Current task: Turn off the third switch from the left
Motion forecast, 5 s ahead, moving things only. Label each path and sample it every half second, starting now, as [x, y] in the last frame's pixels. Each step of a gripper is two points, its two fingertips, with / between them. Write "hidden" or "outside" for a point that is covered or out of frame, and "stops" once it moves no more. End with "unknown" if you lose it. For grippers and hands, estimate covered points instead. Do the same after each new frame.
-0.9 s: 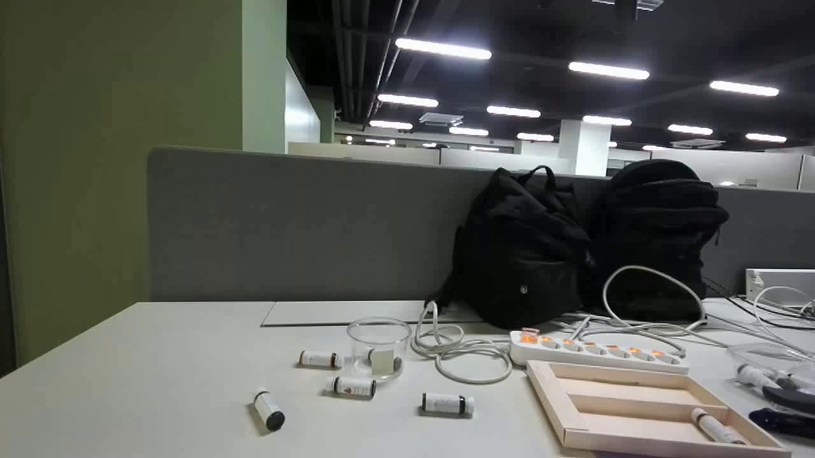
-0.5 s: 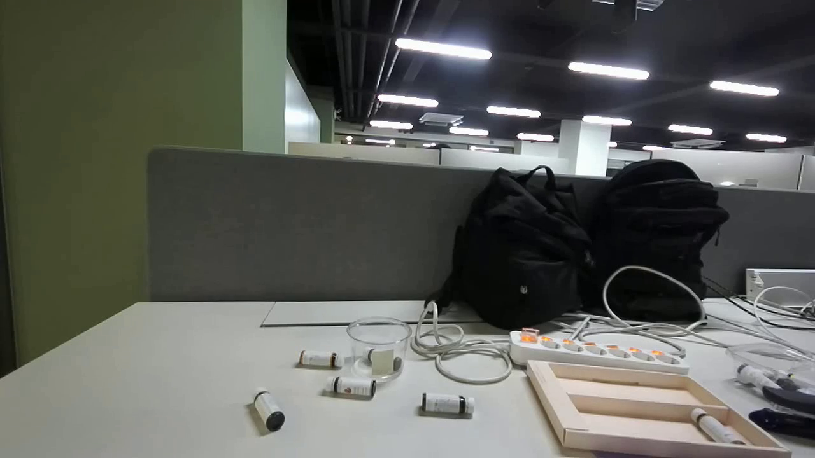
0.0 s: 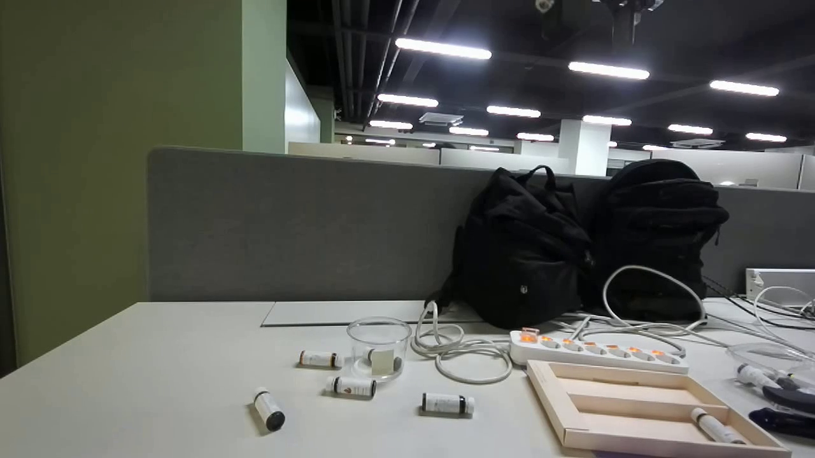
gripper: [617, 52]/[555, 39] [621, 131]/[576, 140] [656, 160]/[610, 168] [653, 158]/[607, 166] [652, 159]/[606, 167] [595, 210]/[552, 205] [552, 271]/[532, 266] [529, 311]/[529, 311] [542, 313]/[541, 313] [542, 314]/[541, 314] [549, 325]/[549, 325]

